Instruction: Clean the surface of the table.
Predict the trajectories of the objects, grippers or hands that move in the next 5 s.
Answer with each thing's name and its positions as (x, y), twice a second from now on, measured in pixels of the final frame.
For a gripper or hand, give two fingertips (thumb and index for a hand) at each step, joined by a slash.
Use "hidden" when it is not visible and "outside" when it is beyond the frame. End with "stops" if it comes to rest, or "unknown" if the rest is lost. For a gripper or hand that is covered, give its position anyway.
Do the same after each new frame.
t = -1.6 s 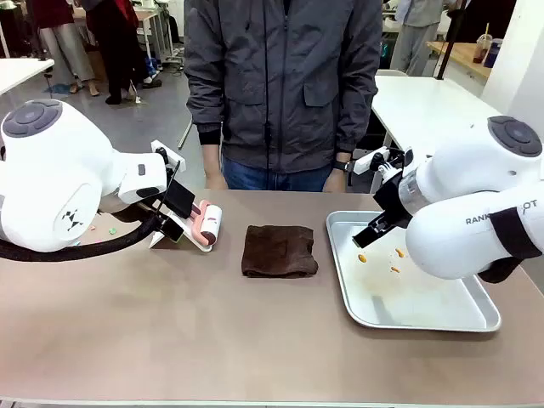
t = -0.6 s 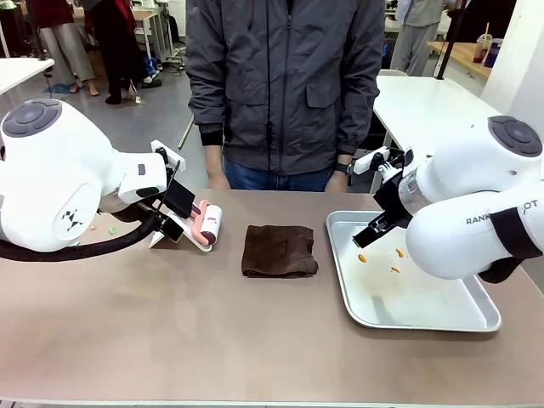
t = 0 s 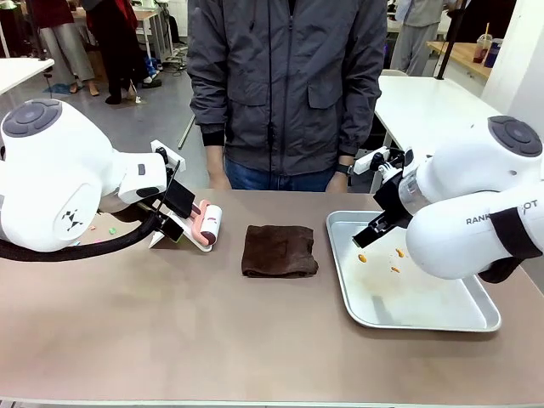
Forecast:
robot's left gripper: (177, 240)/(148, 220) (177, 240)/(148, 220) (171, 224)/(139, 215) (89, 194)/(66, 210) outside outside/(8, 192) outside/(5, 192) (23, 138)/(29, 177) (84, 160)/(68, 186) (112, 172)/(90, 189) (134, 183)/(111, 197)
robot's right gripper: (384, 222)/(356, 241) (384, 222)/(356, 241) (399, 230)/(367, 240) (440, 221)/(411, 208) (542, 195)/outside outside outside outside (444, 188)/(425, 163) (351, 231)/(322, 219) (329, 249)/(297, 237)

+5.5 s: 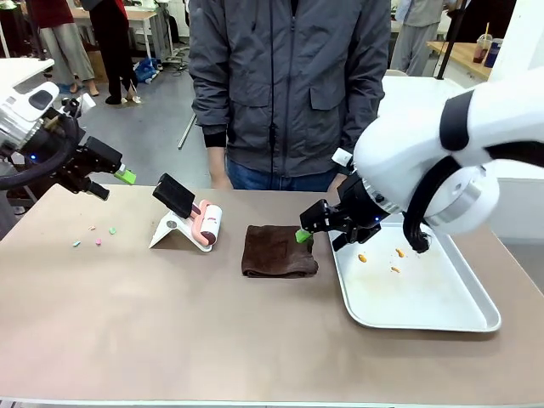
brown cloth: (279, 252) (279, 252) (279, 252) (279, 252) (279, 252) (279, 252) (279, 252) (279, 252) (279, 252) (281, 251) (293, 246)
robot's left gripper: (134, 183)/(110, 197) (155, 172)/(130, 187) (175, 178)/(149, 195) (180, 183)/(154, 201) (181, 188)/(154, 205) (181, 190)/(154, 207) (175, 200)/(167, 206) (171, 201)/(170, 201) (174, 197)/(168, 201) (175, 196)/(169, 200) (176, 188)/(171, 192)
robot's right gripper: (332, 248)/(298, 238) (333, 241)/(296, 232) (315, 233)/(279, 226) (316, 239)/(280, 233) (314, 246)/(278, 243) (314, 253)/(278, 251) (309, 255)/(285, 254) (304, 253)/(284, 252) (295, 253)/(292, 253) (296, 253)/(292, 252) (306, 239)/(303, 238)

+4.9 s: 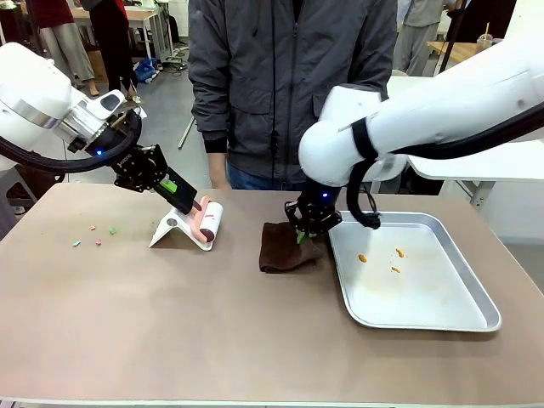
pink lint roller with black handle: (193, 207) (199, 184) (172, 175) (117, 174) (53, 183) (28, 186) stops
brown cloth: (290, 247) (307, 241) (328, 225) (385, 215) (468, 204) (504, 202) stops
hand on the right: outside outside (329, 201)/(335, 212) (329, 200)/(334, 211) (328, 198)/(333, 210) (327, 197)/(332, 209) (326, 196)/(332, 208) (322, 191)/(325, 203) (325, 175)/(335, 189) (349, 173)/(379, 193) (350, 175)/(380, 197)
robot's left gripper: (176, 191)/(170, 195) (179, 173)/(175, 178) (154, 164)/(151, 170) (55, 156)/(57, 164) outside outside stops
robot's right gripper: (304, 242)/(300, 242) (310, 226)/(307, 225) (331, 205)/(329, 203) (397, 197)/(398, 193) (487, 179)/(490, 176) (525, 190)/(529, 186) stops

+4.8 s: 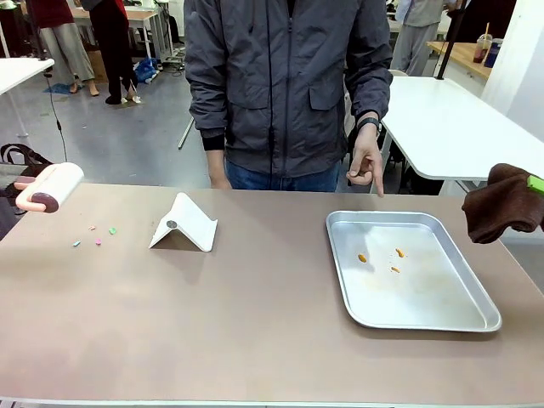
brown cloth: (505, 203) (505, 203) (468, 220) (450, 235) (438, 246) (425, 251) (403, 255) (382, 259) (372, 261) (375, 259) (393, 253)
hand on the left: (231, 196)/(223, 207) (230, 196)/(222, 207) (230, 196)/(221, 207) (227, 196)/(219, 207) (224, 196)/(216, 207) (219, 197)/(211, 208) (213, 200)/(206, 211) (211, 209)/(205, 220) (213, 207)/(206, 218) (221, 198)/(214, 210) (243, 194)/(234, 206)
hand on the right: (351, 175)/(382, 197) (348, 175)/(377, 197) (346, 174)/(375, 197) (344, 174)/(373, 195) (341, 173)/(370, 195) (335, 171)/(358, 193) (328, 184)/(341, 199) (327, 201)/(334, 211) (329, 201)/(336, 211) (330, 197)/(336, 207) (339, 198)/(345, 209)
robot's right gripper: (524, 186)/(528, 183) (523, 186)/(528, 183) (477, 206)/(478, 204) (450, 224)/(448, 223) (442, 236)/(440, 236) (419, 246)/(417, 247) (395, 252)/(392, 252) (372, 258)/(370, 258) (363, 264)/(361, 264) (366, 262)/(364, 262) (384, 254)/(381, 254)

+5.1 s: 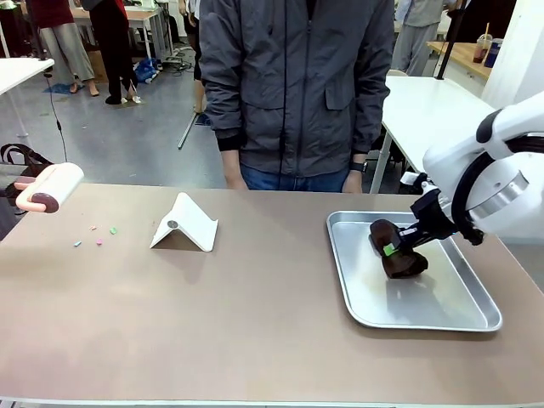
pink lint roller with black handle: (28, 185) (28, 185) (28, 185) (28, 185) (28, 185) (28, 185) (28, 185) (28, 185) (28, 185) (28, 185) (22, 197)
brown cloth: (397, 252) (425, 251) (431, 247) (432, 227) (457, 221) (499, 224) (520, 226) stops
robot's right gripper: (389, 253)/(386, 253) (418, 252)/(415, 252) (423, 242)/(421, 241) (429, 217)/(429, 215) (471, 190)/(474, 187) (531, 199)/(535, 196) (536, 208)/(539, 206) stops

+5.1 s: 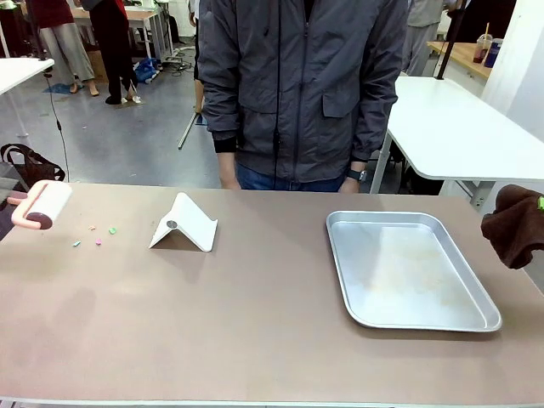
pink lint roller with black handle: (20, 200) (8, 219) (20, 229) (31, 232) (44, 231) (70, 230) (91, 228) (87, 220) (49, 199) (7, 211) (2, 224)
blue paper scrap: (76, 243) (76, 243) (76, 243) (76, 243) hidden hidden (131, 228) hidden (95, 196) (38, 203) (9, 216)
pink paper scrap: (98, 242) (98, 242) (98, 242) (98, 242) (98, 242) hidden (115, 226) (113, 219) (74, 198) (21, 202) hidden
robot's left gripper: outside outside outside outside (12, 226)/(7, 231) (41, 230)/(36, 235) (66, 231)/(62, 235) (63, 221)/(59, 226) (20, 200)/(19, 206) outside outside

